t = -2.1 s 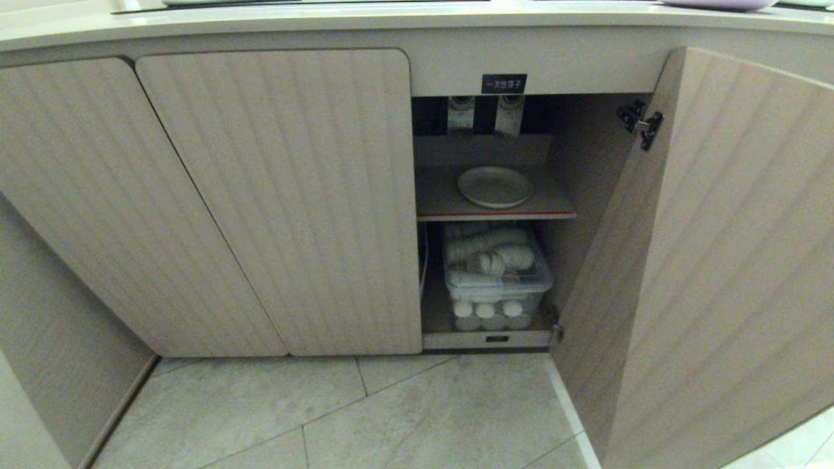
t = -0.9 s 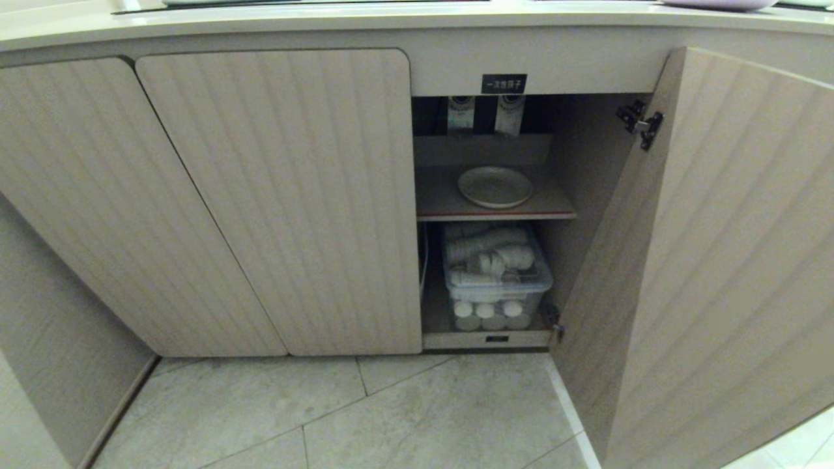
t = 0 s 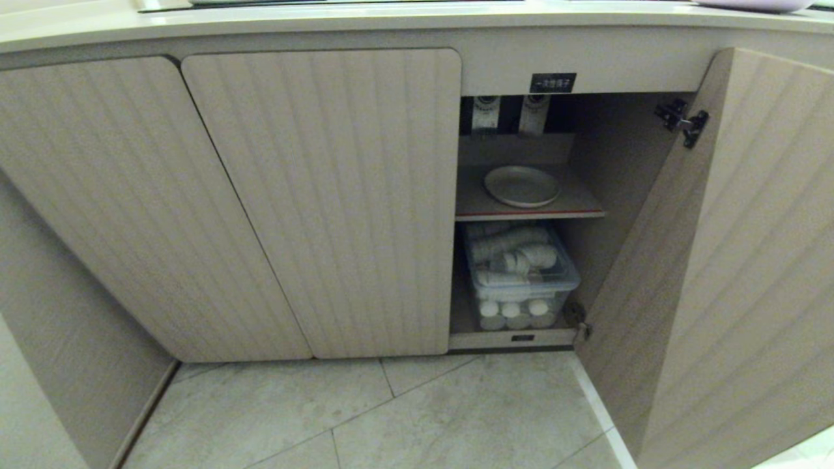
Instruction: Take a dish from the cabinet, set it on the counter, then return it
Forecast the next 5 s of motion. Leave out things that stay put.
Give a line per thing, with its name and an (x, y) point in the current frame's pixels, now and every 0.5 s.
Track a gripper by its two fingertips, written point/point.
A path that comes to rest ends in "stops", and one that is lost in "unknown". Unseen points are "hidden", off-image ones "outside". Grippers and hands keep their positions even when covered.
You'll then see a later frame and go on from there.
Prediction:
beige round plate: (523, 185) (531, 186) (533, 186) (535, 191) (545, 208) (560, 234) (577, 264) (589, 283) stops

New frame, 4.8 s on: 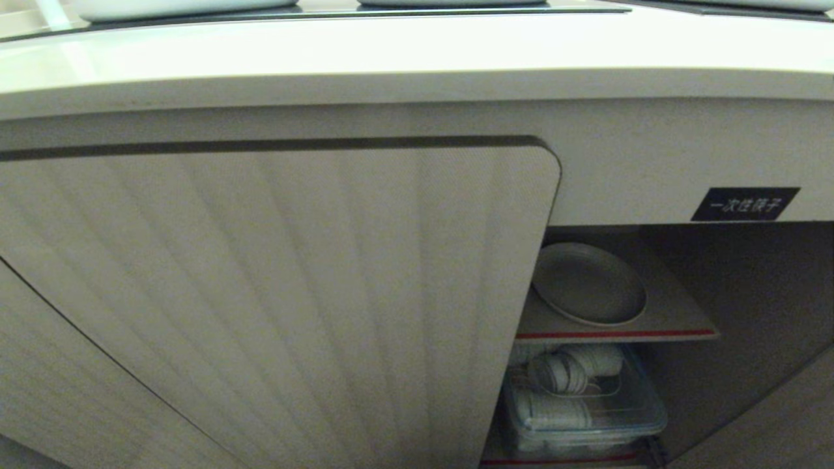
robot's right gripper: outside outside outside/(819, 468) (740, 440)/(742, 439) (712, 409)/(714, 408) (674, 378)/(676, 378) (658, 346)/(659, 346) (640, 328)/(642, 328) (632, 316)/(634, 316) (637, 332)/(639, 332) (634, 329)/(637, 329)

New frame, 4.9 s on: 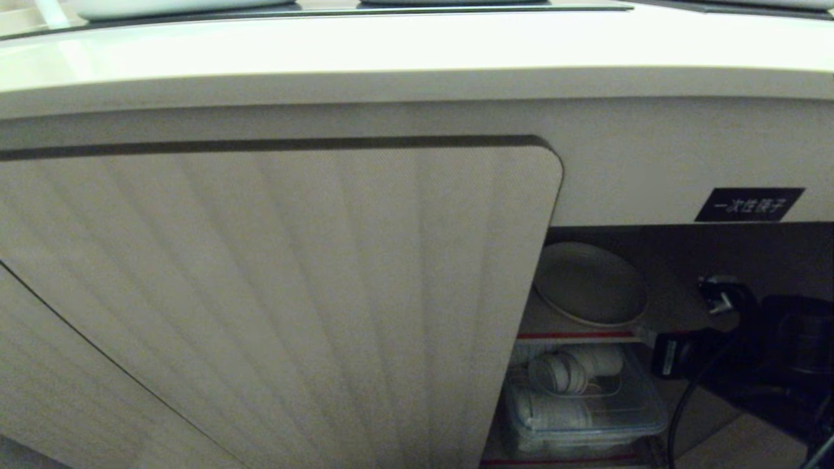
robot's right gripper: (636, 331)/(638, 331) (633, 325)/(635, 325) (633, 322)/(635, 322) (628, 316)/(630, 316) (620, 310)/(622, 310) (607, 303)/(634, 305) (601, 298)/(646, 301) (601, 293)/(654, 296) (603, 292)/(660, 294) (608, 293)/(666, 297) (607, 297)/(666, 301)

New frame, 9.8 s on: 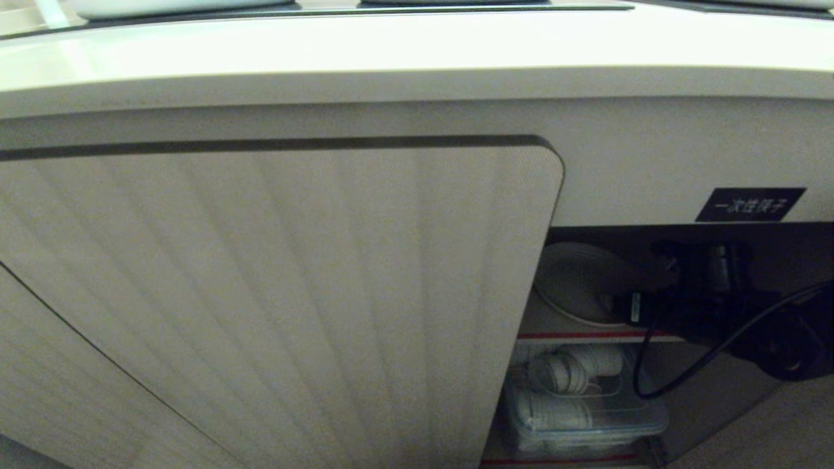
beige round plate: (589, 283) (589, 283) (589, 283) (589, 283) (589, 283) (589, 283) (589, 283) (589, 283) (588, 286) (585, 294) (584, 301)
robot's right gripper: (603, 303)/(662, 308) (606, 309)/(666, 314) (609, 311)/(670, 316) (614, 318)/(676, 323) (613, 315)/(675, 319) (612, 313)/(674, 321) (611, 314)/(672, 322) (610, 314)/(671, 321) (623, 313)/(656, 317) (637, 314)/(642, 314) (638, 316)/(643, 317)

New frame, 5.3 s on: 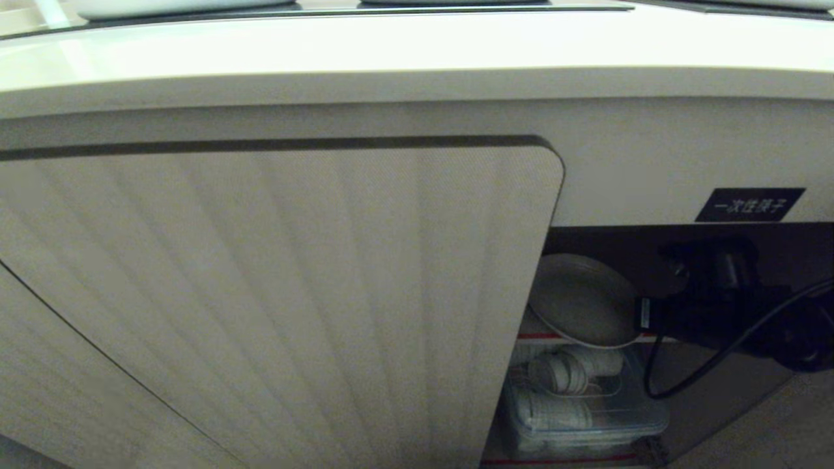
beige round plate: (585, 301) (590, 311) (595, 320) (599, 329) (601, 341) (604, 353) (599, 369) (603, 388) (611, 414) (616, 436) (614, 454)
robot's right gripper: (641, 320)/(646, 321) (648, 328)/(653, 328) (655, 334)/(660, 335) (659, 338)/(663, 339) (663, 345)/(667, 346) (671, 353)/(675, 353) (664, 364)/(668, 365) (673, 383)/(677, 384) (684, 413)/(688, 414) (689, 436)/(694, 437) (695, 453)/(699, 454)

